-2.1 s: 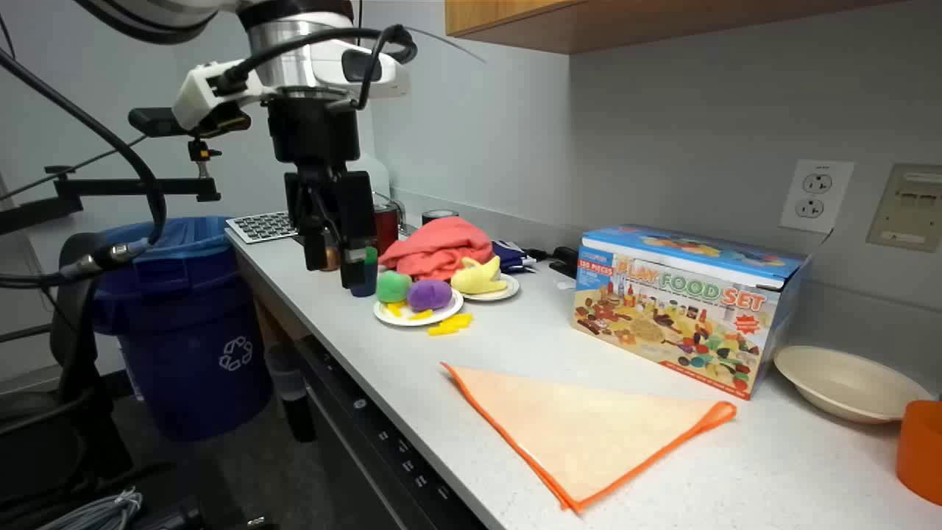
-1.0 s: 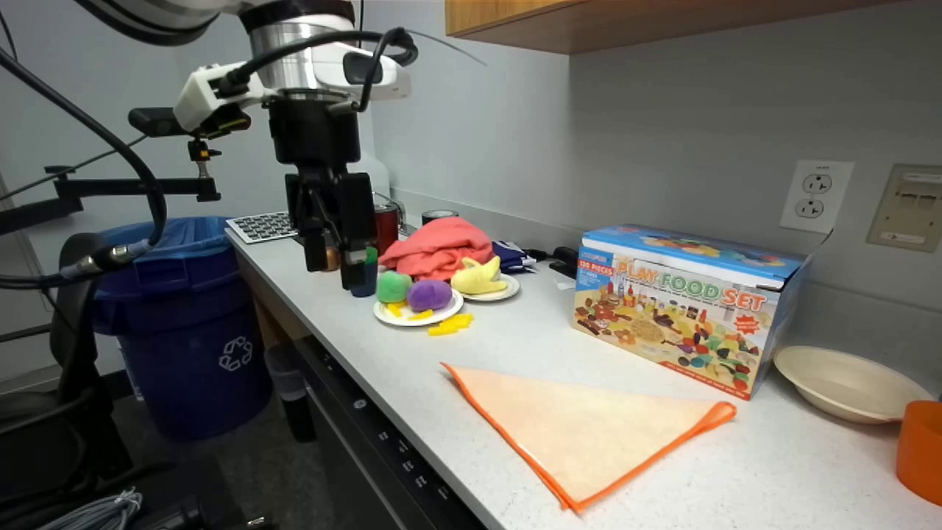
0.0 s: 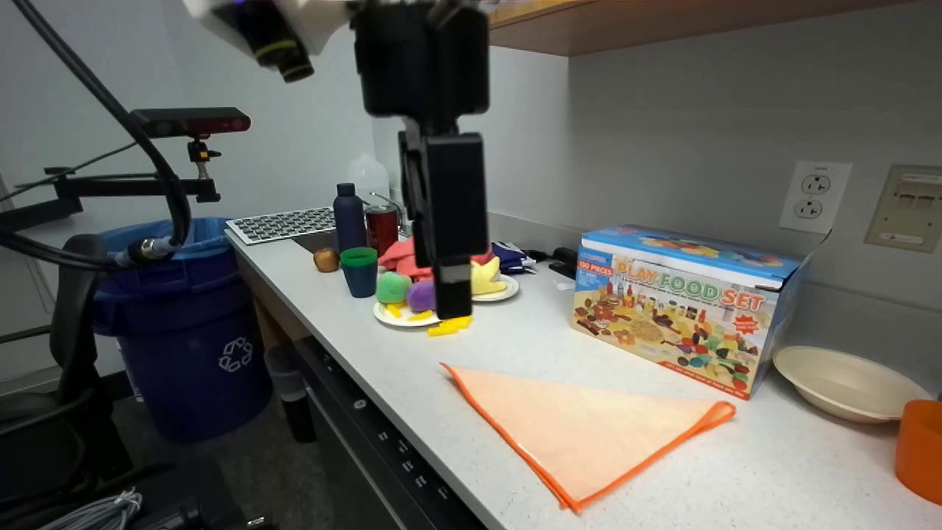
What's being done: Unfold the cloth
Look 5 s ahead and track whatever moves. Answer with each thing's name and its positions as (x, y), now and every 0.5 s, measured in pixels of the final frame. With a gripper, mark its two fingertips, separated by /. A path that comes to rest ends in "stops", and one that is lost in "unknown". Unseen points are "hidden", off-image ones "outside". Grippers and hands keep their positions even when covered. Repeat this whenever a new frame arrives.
gripper: (453, 312)/(430, 268) (460, 319)/(434, 274) (460, 321)/(434, 275) (517, 359)/(490, 306) (594, 428)/(563, 374) (617, 414)/(582, 367) (617, 413)/(582, 367) (618, 413)/(582, 367) (618, 413)/(582, 367) (586, 473)/(558, 416) (589, 524)/(567, 457)

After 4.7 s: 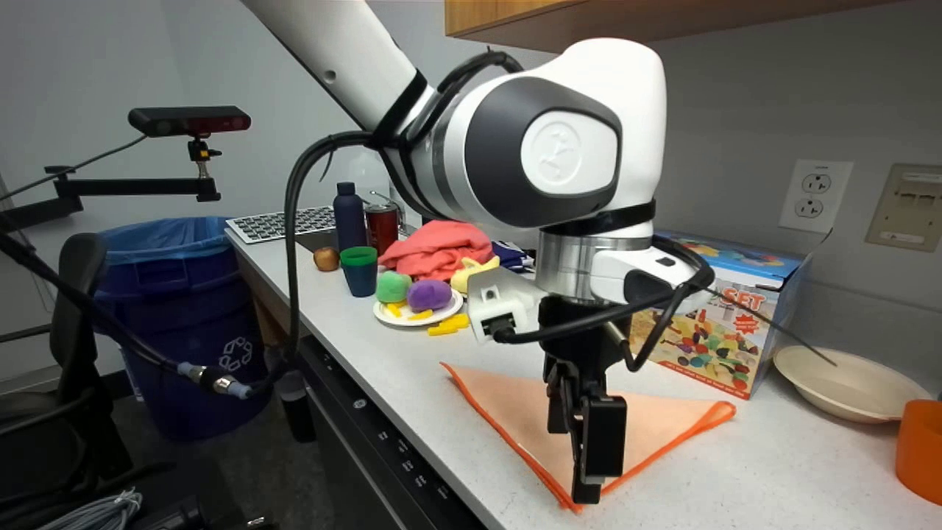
orange cloth: (580, 428) (580, 428) (581, 429) (581, 432) (576, 430) (573, 428) (573, 427) (583, 438) (598, 452) (603, 460) (603, 463)
gripper: (585, 499)/(559, 436) outside/(565, 462) (578, 523)/(565, 472) (579, 500)/(575, 489) (587, 509)/(568, 474) (606, 514)/(568, 459) (606, 517)/(568, 461) (597, 521)/(569, 462) (605, 522)/(593, 495) (615, 527)/(612, 521) outside/(610, 514)

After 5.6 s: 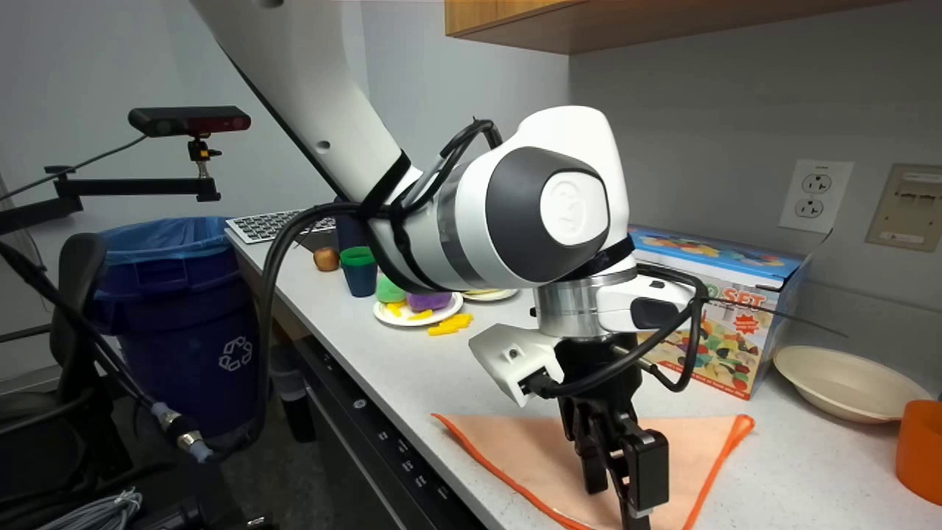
orange cloth: (603, 467) (603, 467) (603, 467) (603, 468) (603, 468) (603, 468) (597, 445) (563, 392) (553, 391) (544, 390) (543, 390)
gripper: outside/(599, 492) outside/(596, 499) outside/(599, 508) outside outside (627, 489)/(626, 489) (582, 354)/(581, 353) (543, 265)/(542, 265) (529, 279)/(516, 272) (559, 292)/(527, 274) (584, 342)/(553, 314)

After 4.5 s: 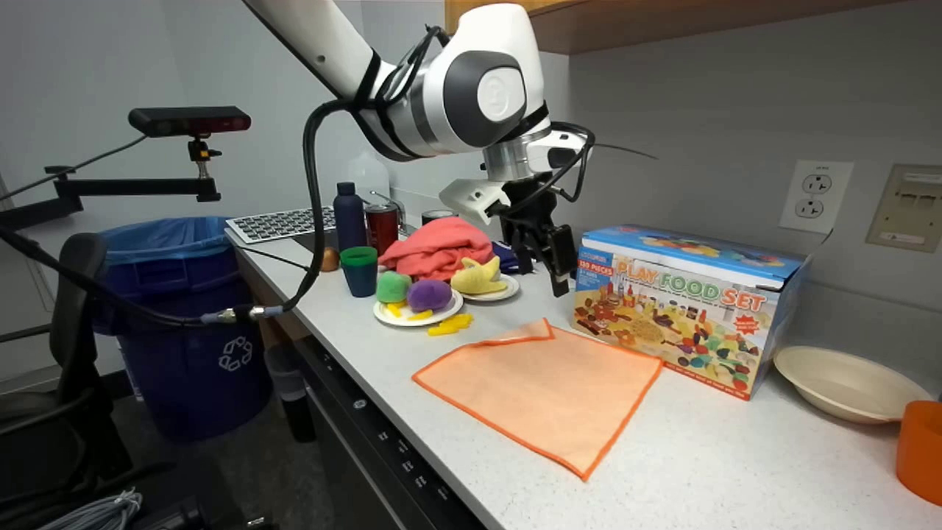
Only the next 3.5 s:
gripper: (561, 293)/(529, 274) (584, 342)/(553, 314) (583, 338)/(552, 311) (590, 327)/(559, 301) (563, 308)/(536, 281) (553, 325)/(524, 300) (544, 328)/(531, 318) (542, 321)/(541, 320)

